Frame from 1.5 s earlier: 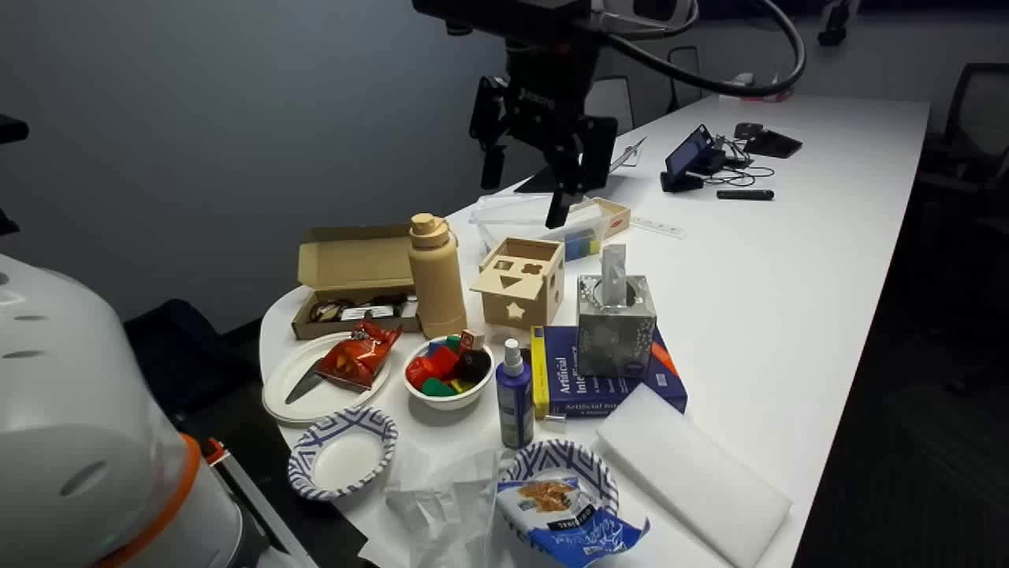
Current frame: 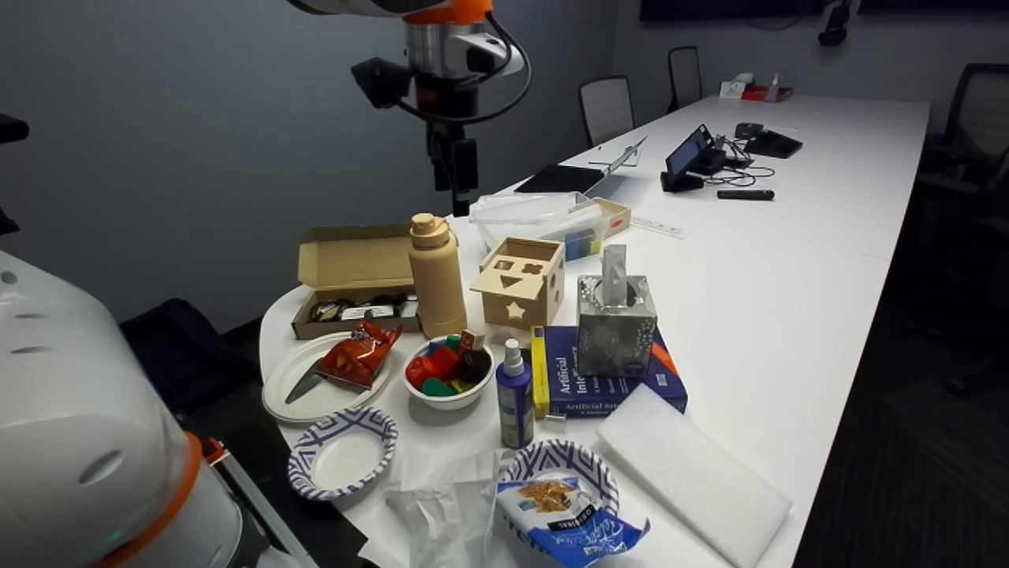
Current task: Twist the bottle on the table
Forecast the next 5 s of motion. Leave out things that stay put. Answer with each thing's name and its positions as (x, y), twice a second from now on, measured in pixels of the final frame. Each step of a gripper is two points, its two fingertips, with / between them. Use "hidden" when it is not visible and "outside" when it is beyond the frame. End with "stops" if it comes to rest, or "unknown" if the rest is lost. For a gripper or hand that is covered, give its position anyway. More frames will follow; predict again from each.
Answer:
gripper: (462, 216)/(444, 193) (431, 210)/(414, 191) (431, 218)/(411, 201) (427, 222)/(408, 207) (430, 222)/(414, 208) (433, 221)/(419, 207) (436, 222)/(424, 207) (432, 225)/(423, 209) (432, 231)/(425, 218) stops

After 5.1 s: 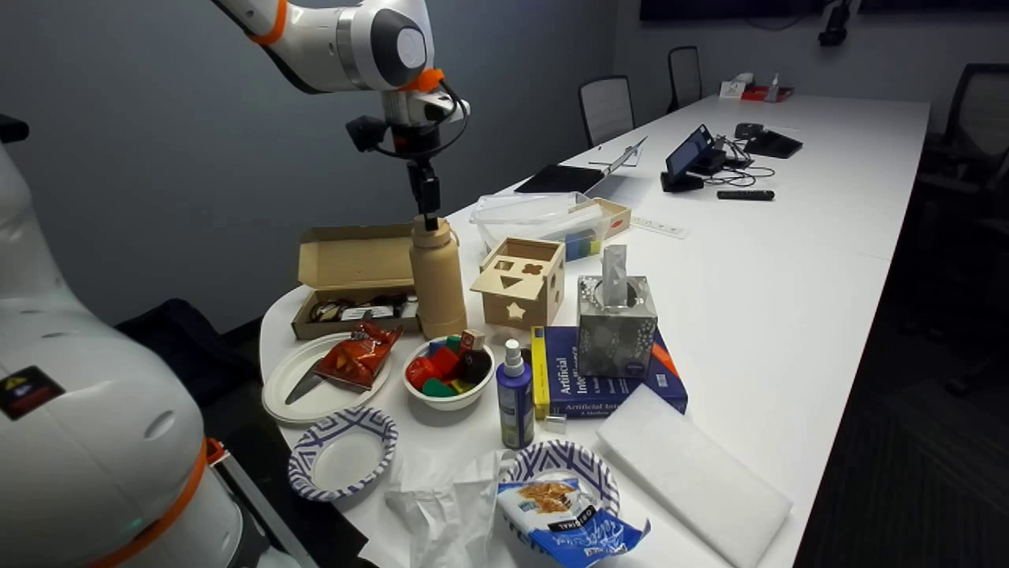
gripper: (434, 229)/(428, 221) (439, 230)/(429, 222) (444, 231)/(429, 223) (446, 230)/(429, 224) (451, 229)/(431, 224) (452, 230)/(430, 226) (457, 228)/(434, 226) (461, 227)/(437, 227) (465, 230)/(434, 230) (476, 234)/(428, 233) (483, 222)/(435, 220)

